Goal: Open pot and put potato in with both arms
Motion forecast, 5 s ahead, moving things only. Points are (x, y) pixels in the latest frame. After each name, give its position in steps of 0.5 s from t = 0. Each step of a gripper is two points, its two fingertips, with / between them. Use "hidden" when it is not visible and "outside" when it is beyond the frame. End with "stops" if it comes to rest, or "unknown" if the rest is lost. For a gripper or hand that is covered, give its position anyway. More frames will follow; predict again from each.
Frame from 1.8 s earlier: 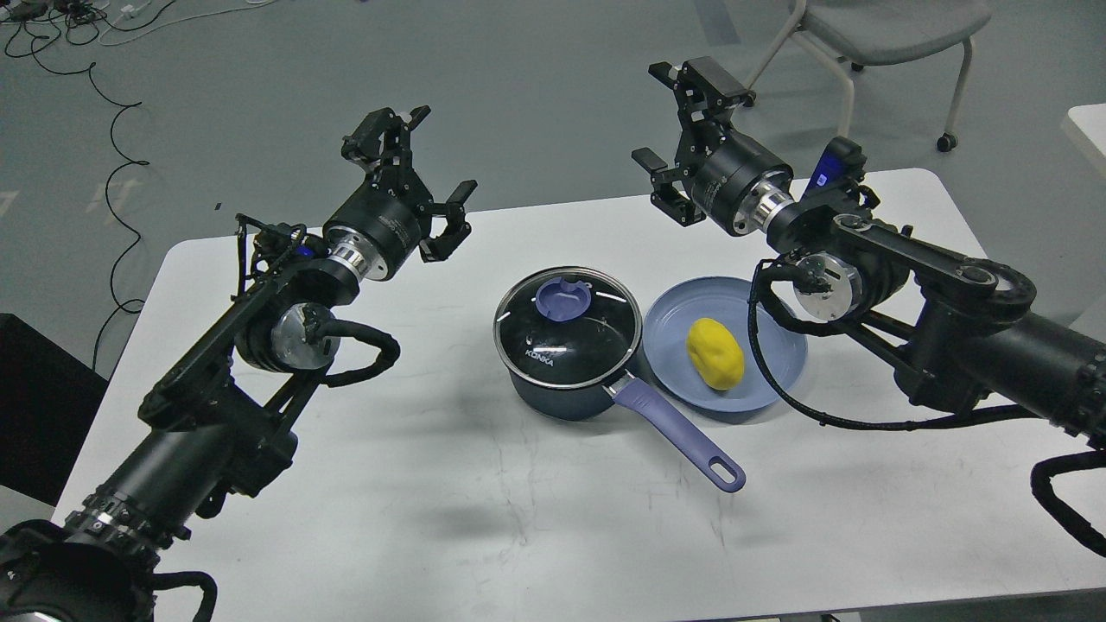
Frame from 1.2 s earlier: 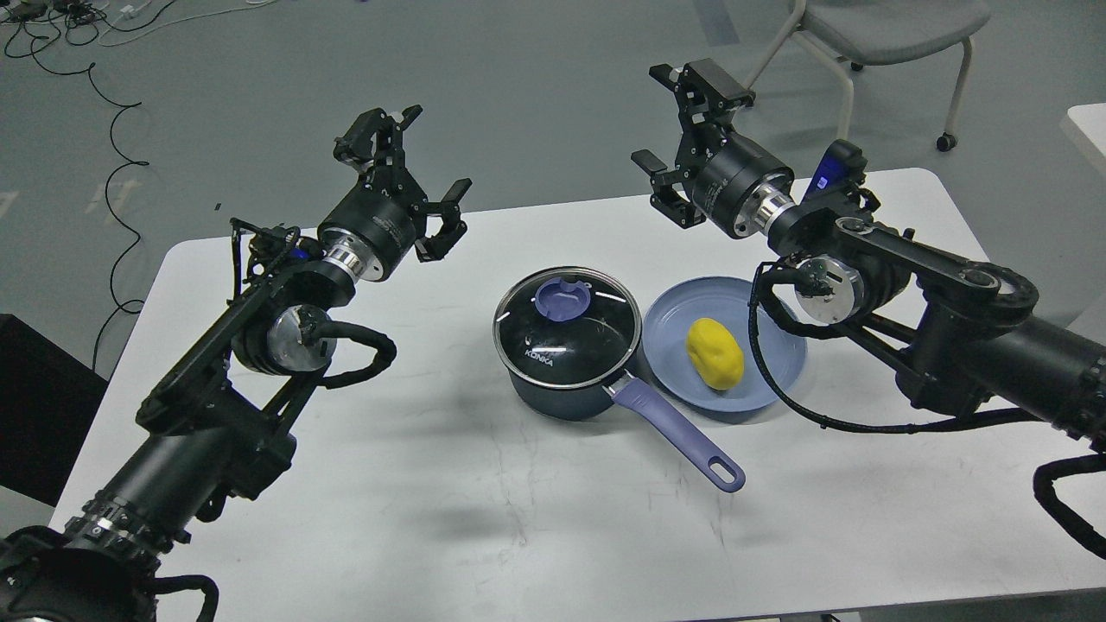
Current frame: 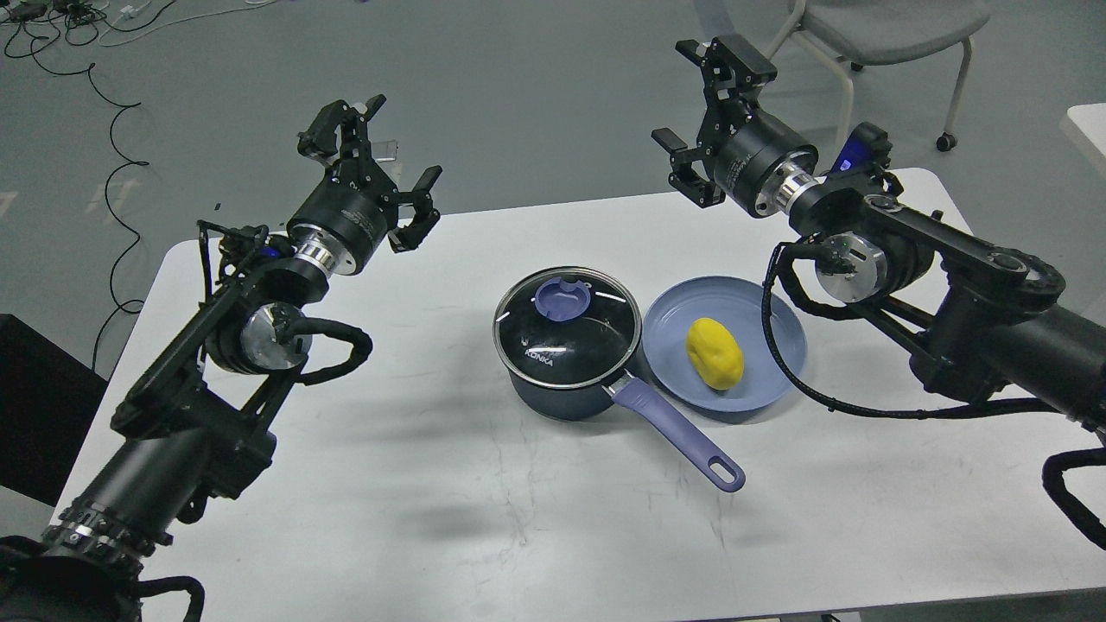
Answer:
glass lid with blue knob: (567, 327) (567, 327) (567, 327) (567, 327) (567, 327) (567, 327) (567, 327) (571, 328) (569, 311) (502, 281) (387, 321)
robot's left gripper: (371, 93)/(427, 156) (413, 25)/(390, 74) (573, 209)/(511, 165) (614, 264)/(558, 212) (618, 300)/(566, 248) (604, 308)/(552, 260) (602, 323)/(552, 274) (599, 318)/(565, 285) (586, 305)/(562, 282) (542, 233)/(519, 211) (393, 297)/(370, 281)
robot's right gripper: (686, 43)/(660, 125) (749, 55)/(720, 133) (798, 73)/(765, 147) (814, 83)/(781, 156) (816, 84)/(784, 157) (817, 85)/(785, 158) (820, 87)/(788, 160) (819, 99)/(788, 170) stops

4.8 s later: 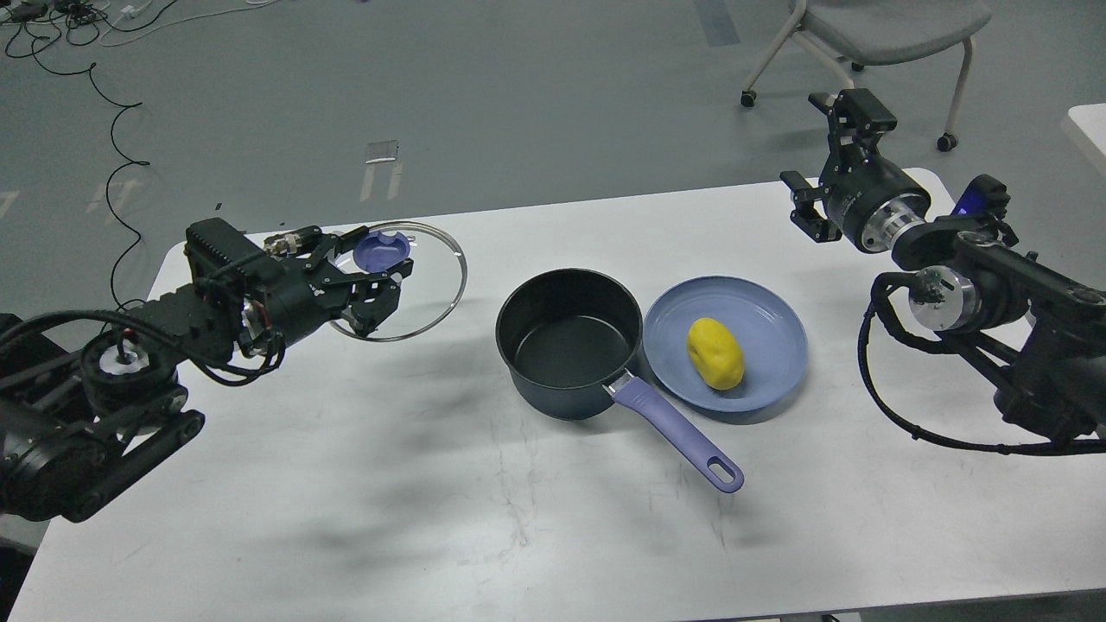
glass lid with blue knob: (397, 280) (375, 362) (369, 380) (366, 382) (352, 384) stops
yellow potato: (715, 352) (715, 352) (715, 352) (715, 352) (715, 353) (715, 353) (714, 354) (707, 356) (712, 287) (658, 263) (580, 317)
robot's left gripper: (419, 251)/(395, 233) (381, 345)/(358, 333) (385, 357)/(352, 343) (379, 369)/(327, 354) (373, 338)/(320, 334) (282, 98)/(256, 142) (283, 46)/(297, 119) (275, 69)/(288, 140) stops
robot's right gripper: (818, 95)/(788, 167) (814, 101)/(786, 173) (814, 104)/(787, 175) (811, 100)/(784, 172) (801, 89)/(776, 162) (682, 223)/(727, 238) (689, 333)/(736, 315) (684, 354)/(709, 343) (706, 310)/(722, 303) (557, 245)/(574, 233) (533, 318)/(579, 282)

